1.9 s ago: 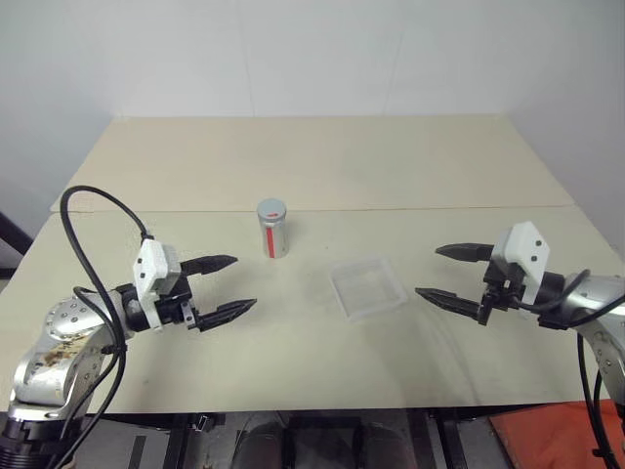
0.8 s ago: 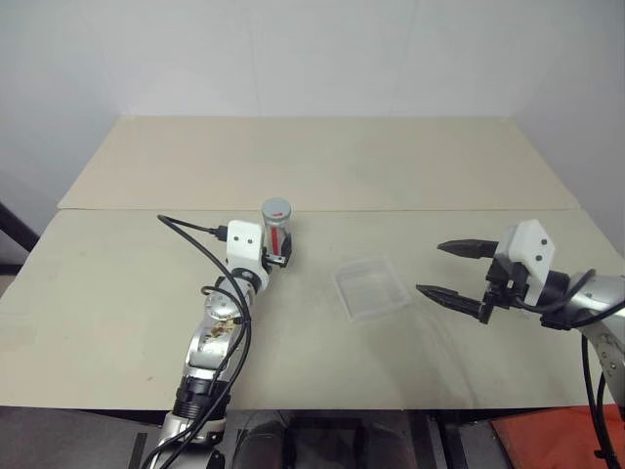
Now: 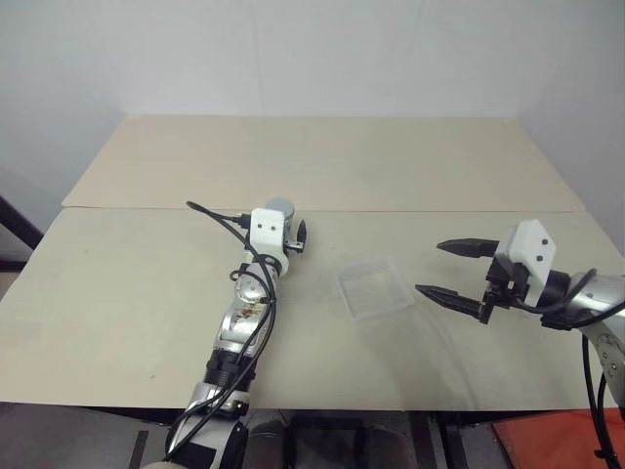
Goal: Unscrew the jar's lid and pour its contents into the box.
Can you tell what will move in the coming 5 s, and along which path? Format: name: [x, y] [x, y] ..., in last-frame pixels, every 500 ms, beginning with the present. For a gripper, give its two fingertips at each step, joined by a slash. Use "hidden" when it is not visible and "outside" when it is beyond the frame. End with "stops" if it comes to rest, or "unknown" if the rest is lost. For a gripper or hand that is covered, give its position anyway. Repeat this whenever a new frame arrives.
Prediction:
silver jar with red stripe: [281, 231] [280, 229] [278, 227] [285, 233] [294, 236] [303, 247] [304, 258] [299, 251] [295, 243] [286, 238] [279, 238]
gray lid with red mark: [279, 208] [278, 206] [275, 203] [282, 208] [293, 212] [301, 224] [301, 235] [297, 227] [293, 219] [283, 214] [277, 214]
left gripper: [266, 217]/[303, 219] [275, 212]/[302, 220] [285, 211]/[300, 226] [298, 217]/[308, 240] [308, 221]/[318, 246] [318, 236]/[325, 262] [318, 250]/[322, 276] [314, 240]/[319, 265] [309, 229]/[317, 253] [300, 223]/[308, 247] [294, 223]/[301, 246]
right gripper: [436, 245]/[414, 286] [409, 227]/[388, 269] [375, 205]/[354, 247] [331, 196]/[312, 235] [303, 198]/[287, 230] [290, 209]/[288, 242] [282, 218]/[294, 256] [283, 205]/[282, 243] [285, 192]/[269, 229] [310, 181]/[286, 215] [337, 177]/[313, 212]

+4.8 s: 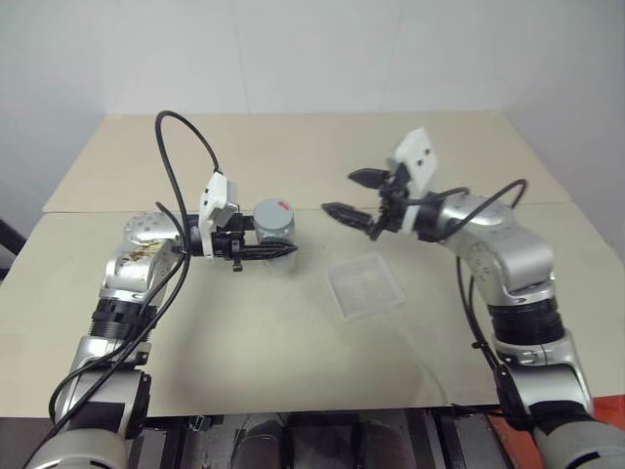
silver jar with red stripe: [276, 238] [284, 237] [291, 234] [284, 235] [283, 237] [290, 236] [290, 236] [290, 236] [290, 237] stops
gray lid with red mark: [273, 215] [281, 213] [289, 210] [282, 211] [281, 213] [287, 212] [287, 212] [287, 212] [287, 212] [286, 215] [286, 218]
left gripper: [291, 224]/[298, 247] [298, 222]/[306, 245] [305, 219]/[314, 242] [298, 219]/[307, 243] [297, 222]/[305, 245] [305, 222]/[312, 245] [305, 222]/[312, 245] [305, 222]/[312, 246] [304, 222]/[311, 247] [303, 225]/[310, 249] [302, 228]/[309, 252]
right gripper: [348, 176]/[321, 206] [320, 180]/[302, 220] [289, 184]/[268, 222] [310, 188]/[291, 226] [331, 183]/[309, 219] [290, 182]/[270, 224] [293, 182]/[272, 223] [293, 184]/[273, 226] [289, 188]/[271, 228] [285, 194]/[272, 225] [284, 190]/[270, 215]

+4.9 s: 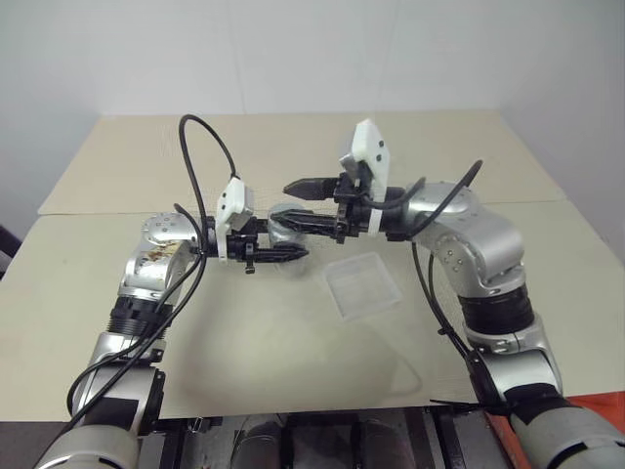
silver jar with red stripe: [288, 241] [288, 241] [288, 241] [288, 241] [286, 241] [285, 241] [283, 224] [297, 212] [369, 202] [387, 211] [348, 202]
gray lid with red mark: [286, 218] [286, 218] [286, 218] [291, 214] [315, 195] [340, 177] [416, 234] [436, 256] [446, 261] stops
left gripper: [302, 228]/[310, 252] [301, 228]/[308, 253] [301, 228]/[308, 252] [300, 228]/[307, 252] [299, 228]/[306, 252] [297, 228]/[304, 251] [294, 212]/[304, 232] [305, 201]/[320, 219] [383, 202]/[393, 208] [402, 215]/[409, 219] [355, 201]/[369, 210]
right gripper: [283, 191]/[269, 216] [287, 187]/[272, 215] [290, 191]/[272, 229] [293, 191]/[276, 227] [315, 176]/[299, 208] [338, 161]/[322, 188] [419, 213]/[395, 233] [437, 217]/[408, 240] [436, 233]/[413, 260] [438, 232]/[415, 259] [454, 240]/[436, 273]

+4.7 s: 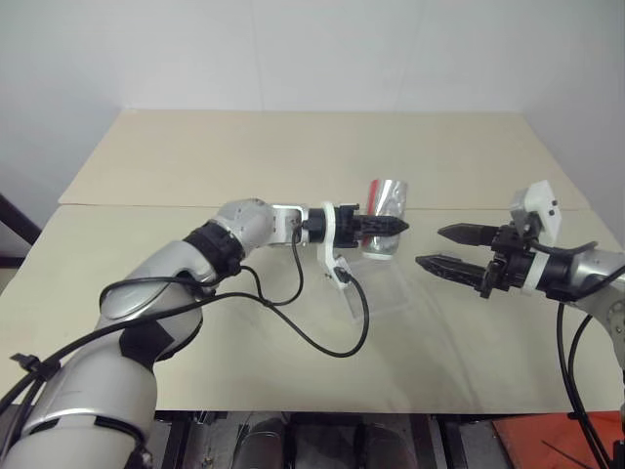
silver jar with red stripe: [385, 219] [323, 190] [317, 166] [350, 145] [379, 202] [378, 221] [322, 173] [293, 210] [283, 232] [279, 235] [278, 235]
left gripper: [401, 222]/[409, 227] [325, 188]/[342, 198] [321, 165]/[338, 167] [366, 151]/[375, 134] [396, 205]/[404, 204] [389, 225]/[397, 224] [322, 171]/[335, 166] [288, 198]/[310, 208] [274, 218]/[302, 230] [262, 230]/[292, 249] [240, 228]/[266, 261]
right gripper: [436, 231]/[415, 259] [466, 247]/[449, 283] [479, 251]/[463, 291] [479, 249]/[462, 289] [473, 244]/[455, 284] [469, 235]/[450, 275] [458, 231]/[439, 269] [451, 236]/[432, 274] [448, 238]/[429, 277] [446, 240]/[428, 278] [451, 243]/[434, 282]

